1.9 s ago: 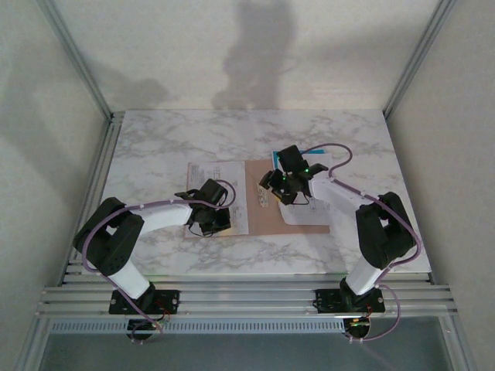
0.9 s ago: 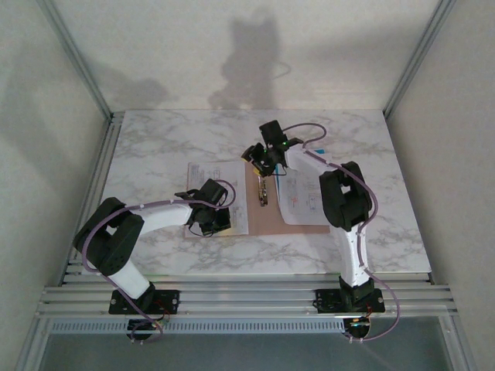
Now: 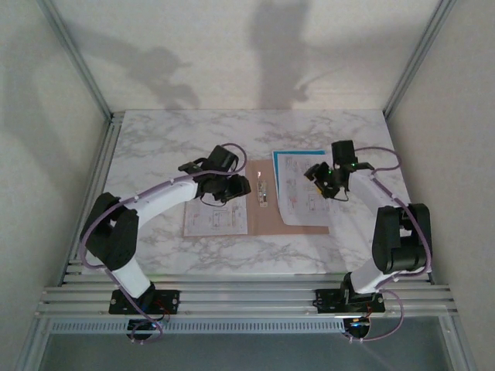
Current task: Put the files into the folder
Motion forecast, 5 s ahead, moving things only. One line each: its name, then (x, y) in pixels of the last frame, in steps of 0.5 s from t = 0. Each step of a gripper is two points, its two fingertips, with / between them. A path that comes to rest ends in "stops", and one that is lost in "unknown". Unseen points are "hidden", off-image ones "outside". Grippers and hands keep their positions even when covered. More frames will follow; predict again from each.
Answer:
stack of printed papers with blue sheet: (304, 188) (304, 188) (304, 188) (304, 189) (300, 199) (296, 202) (295, 202) (294, 200) (294, 198) stops
robot's left gripper: (237, 195)/(247, 191) (268, 215)/(279, 212) (278, 215)/(287, 212) (284, 213)/(285, 213) (277, 220)/(278, 220) (268, 229)/(268, 229) (266, 229)/(271, 226) (266, 229)/(271, 225) (266, 227)/(270, 225) (267, 225)/(268, 225) (267, 221)/(267, 220)
robot's right gripper: (307, 178)/(316, 188) (309, 191)/(317, 200) (307, 188)/(315, 197) (308, 187)/(315, 196) (318, 178)/(326, 187) (315, 183)/(324, 191) (299, 195)/(307, 203) (297, 191)/(306, 199) (296, 188)/(305, 196) (296, 187)/(305, 196) (299, 175)/(309, 185)

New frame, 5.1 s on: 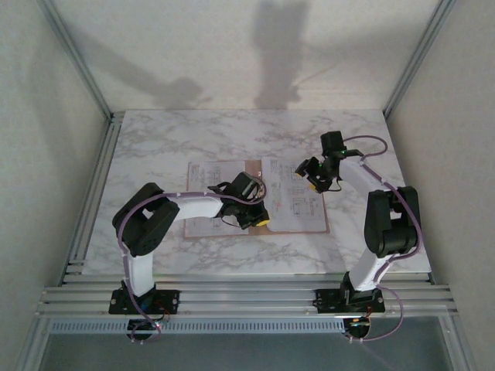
robot's left gripper: (267, 220)/(267, 220) (267, 220)/(267, 220) (268, 223)/(268, 223) (266, 226)/(266, 226) (269, 221)/(269, 221) (267, 225)/(267, 225) (263, 225)/(272, 219) (251, 216)/(260, 211) (221, 218)/(221, 218) stops
robot's right gripper: (299, 175)/(310, 185) (299, 176)/(310, 186) (298, 176)/(309, 186) (298, 176)/(309, 186) (298, 176)/(309, 185) (299, 178)/(309, 187) (298, 177)/(309, 187) (282, 170)/(291, 176) (264, 168)/(264, 168) (259, 170)/(259, 170) (261, 182)/(261, 182)

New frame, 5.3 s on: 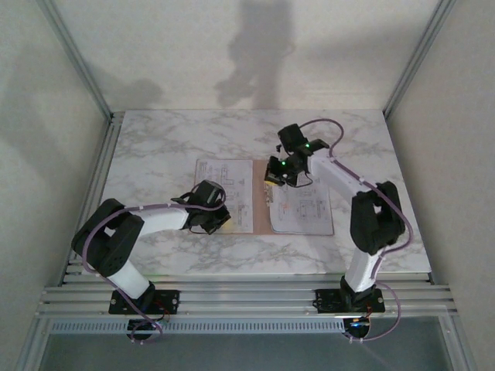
brown clip folder: (262, 197) (276, 190) (283, 187) stops
stack of printed papers with blue sheet: (301, 196) (315, 180) (320, 170) (320, 169) (320, 169) (320, 169) (320, 169) (320, 169) (320, 170) (319, 173) (319, 174)
robot's left gripper: (227, 219)/(227, 219) (250, 220)/(250, 220) (278, 215)/(283, 213) (261, 216)/(265, 215) (260, 216)/(263, 215) (261, 216)/(263, 215) (259, 216)/(261, 215) (259, 216)/(261, 215) (258, 216)/(260, 215) (245, 218)/(247, 217) (243, 217)/(245, 216)
robot's right gripper: (268, 181)/(268, 181) (299, 188)/(304, 193) (301, 179)/(307, 188) (298, 172)/(302, 180) (294, 174)/(297, 179) (295, 177)/(296, 178) (296, 182)/(296, 182) (299, 187)/(299, 187) (299, 187)/(299, 187) (294, 190)/(294, 190) (295, 192)/(295, 192)

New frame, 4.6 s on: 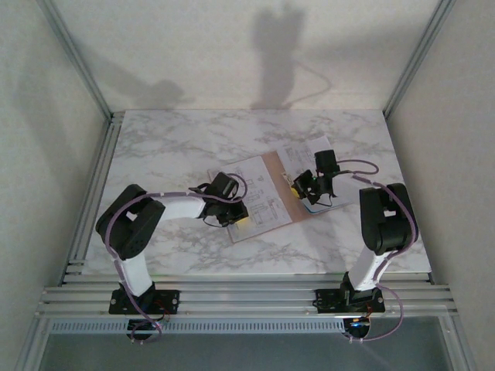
brown clip folder: (281, 189) (281, 189) (281, 189) (281, 189) (279, 189) (273, 191) (265, 192) stops
stack of printed papers with blue sheet: (319, 174) (319, 174) (319, 174) (318, 174) (317, 175) (311, 181) (303, 186) stops
robot's left gripper: (243, 218)/(245, 217) (243, 217)/(245, 216) (243, 217)/(245, 216) (243, 217)/(245, 216) (242, 217)/(244, 216) (226, 214)/(229, 213) (213, 211)/(226, 204) (197, 211)/(209, 202) (186, 212)/(199, 203) (193, 216)/(206, 209) (193, 226)/(208, 219)
robot's right gripper: (294, 191)/(294, 191) (295, 193)/(295, 193) (295, 194)/(295, 194) (294, 195)/(294, 195) (293, 184)/(299, 194) (290, 184)/(296, 191) (273, 206)/(273, 206) (268, 211)/(268, 211) stops

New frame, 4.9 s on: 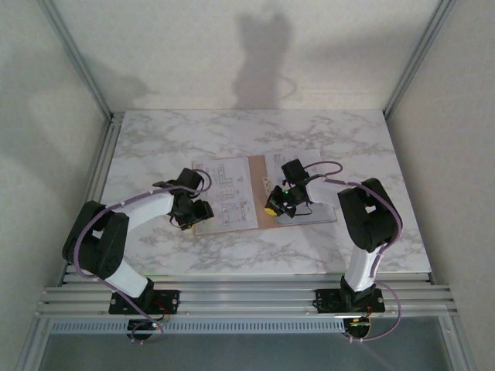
brown clip folder: (263, 192) (262, 192) (261, 192) (261, 192) (262, 187) (263, 184) (251, 180) (238, 176) (246, 174) (250, 177) (251, 180)
stack of printed papers with blue sheet: (300, 186) (299, 186) (299, 185) (299, 185) (300, 188) (297, 189) (276, 185) (255, 180) stops
robot's left gripper: (193, 224)/(208, 217) (189, 228)/(205, 221) (194, 229)/(209, 223) (195, 225)/(210, 219) (205, 203)/(217, 197) (211, 194)/(212, 194) (189, 183)/(189, 183) (189, 175)/(194, 175) (233, 175)/(247, 176) (265, 180)/(279, 179) (234, 171)/(258, 164)
robot's right gripper: (267, 211)/(267, 211) (266, 211)/(266, 211) (266, 211)/(266, 211) (266, 211)/(266, 211) (266, 211)/(266, 211) (262, 204)/(269, 209) (285, 188)/(292, 194) (289, 204)/(290, 204) (289, 203)/(289, 203) (304, 198)/(307, 199) (298, 186)/(321, 199)

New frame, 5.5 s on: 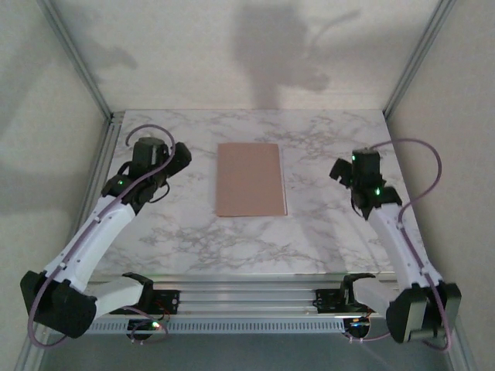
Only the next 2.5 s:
robot's left gripper: (157, 167)/(181, 151) (124, 192)/(150, 174) (128, 190)/(154, 175) (121, 184)/(146, 171) (126, 178)/(152, 168) (125, 183)/(151, 173)
robot's right gripper: (341, 167)/(368, 181) (338, 183)/(364, 191) (326, 182)/(351, 185) stops

